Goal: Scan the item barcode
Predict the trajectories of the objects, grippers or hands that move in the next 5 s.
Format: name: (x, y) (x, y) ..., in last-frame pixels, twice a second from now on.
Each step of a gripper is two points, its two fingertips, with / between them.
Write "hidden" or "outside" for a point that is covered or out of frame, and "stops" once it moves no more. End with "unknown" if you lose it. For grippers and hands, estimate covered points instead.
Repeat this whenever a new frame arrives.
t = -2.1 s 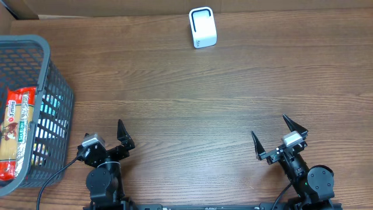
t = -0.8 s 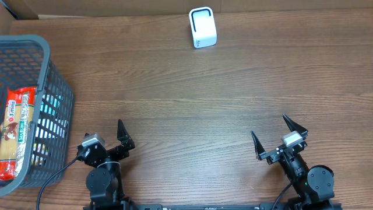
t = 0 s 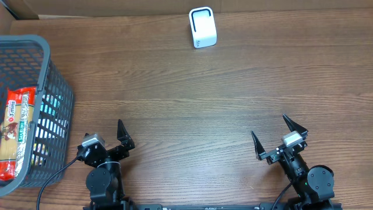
left gripper: (87, 134)/(120, 120) (88, 133)/(120, 119) (92, 129)/(125, 118) (97, 123)/(132, 118) (98, 111)/(137, 112) (93, 93)/(138, 97) (64, 78)/(116, 79) (9, 69)/(63, 65) outside (0, 118)/(11, 101) (0, 122)/(18, 106)

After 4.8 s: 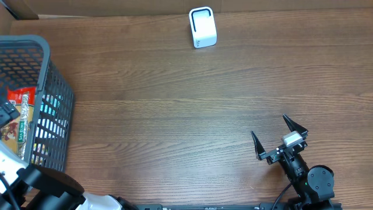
orange spaghetti packet: (16, 134) (16, 134) (16, 134) (16, 134) (14, 134) (10, 132) (4, 109) (42, 73) (99, 78) (140, 107) (170, 129)
left gripper: (0, 122)/(14, 106) (0, 121)/(23, 106) (2, 119)/(30, 111) (6, 119)/(30, 114) (8, 121)/(27, 117) (5, 118)/(26, 114) (0, 107)/(5, 97) (32, 69)/(50, 63) (87, 70)/(109, 70) (129, 97)/(149, 98) (161, 117)/(180, 119)

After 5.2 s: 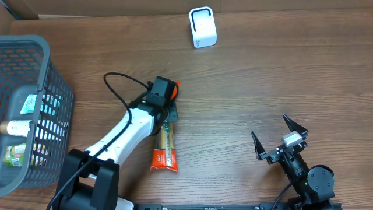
orange spaghetti packet: (166, 126) (159, 125) stops
left gripper: (157, 116)/(177, 117) (144, 109)/(175, 109) (135, 87)/(172, 85) (111, 103)/(157, 100) (120, 97)/(162, 95) (123, 93)/(164, 92) (123, 93)/(165, 92) (124, 91)/(166, 90) (125, 90)/(167, 88) (68, 95)/(102, 87) (11, 99)/(37, 86)

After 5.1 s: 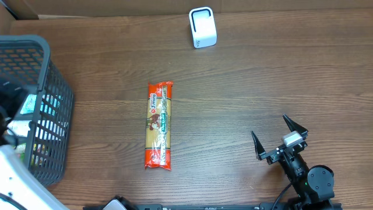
green snack pouch: (25, 155) (25, 155) (25, 155) (25, 155) (25, 155) (13, 120) (83, 96) (173, 78) (194, 142) stops
left gripper: (0, 100)/(24, 86) (3, 124)/(25, 110) (7, 148)/(25, 133) (13, 160)/(24, 147) (14, 160)/(22, 148) (4, 126)/(13, 112) (73, 102)/(84, 95) (162, 82)/(177, 84) (182, 109)/(206, 111) (182, 97)/(210, 100) (106, 93)/(136, 90)

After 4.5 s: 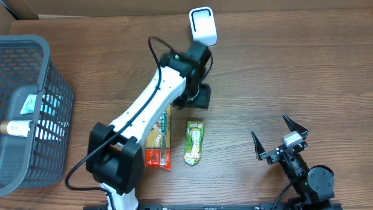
white tube with gold cap: (33, 129) (33, 129) (33, 129) (33, 129) (33, 129) (33, 129) (33, 130) (33, 130) (29, 127) (12, 111) (64, 99)
left gripper: (182, 97)/(210, 100) (106, 93)/(136, 90) (30, 90)/(61, 81) (0, 97)/(15, 82) (0, 114)/(16, 97) (4, 128)/(20, 109) (10, 133)/(23, 114) (16, 138)/(26, 120) (16, 132)/(24, 118) (8, 118)/(19, 104) (61, 105)/(73, 95)

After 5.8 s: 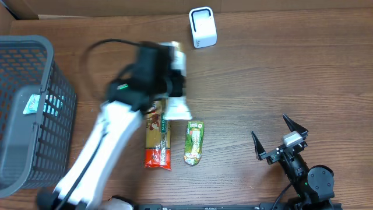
white tube with gold cap: (177, 81) (197, 96) (217, 111) stops
small teal packet: (43, 105) (43, 105) (43, 105) (43, 105) (43, 105) (43, 105) (43, 105) (43, 105) (42, 104) (38, 101) (35, 98)
left gripper: (168, 83)/(185, 83) (189, 90)/(208, 91) (209, 97)/(231, 99) (139, 48)/(178, 53) (7, 58)/(45, 51) (0, 79)/(14, 65) (6, 92)/(28, 79) (21, 106)/(40, 93) (26, 107)/(40, 95) (25, 103)/(38, 92) (24, 100)/(37, 89)

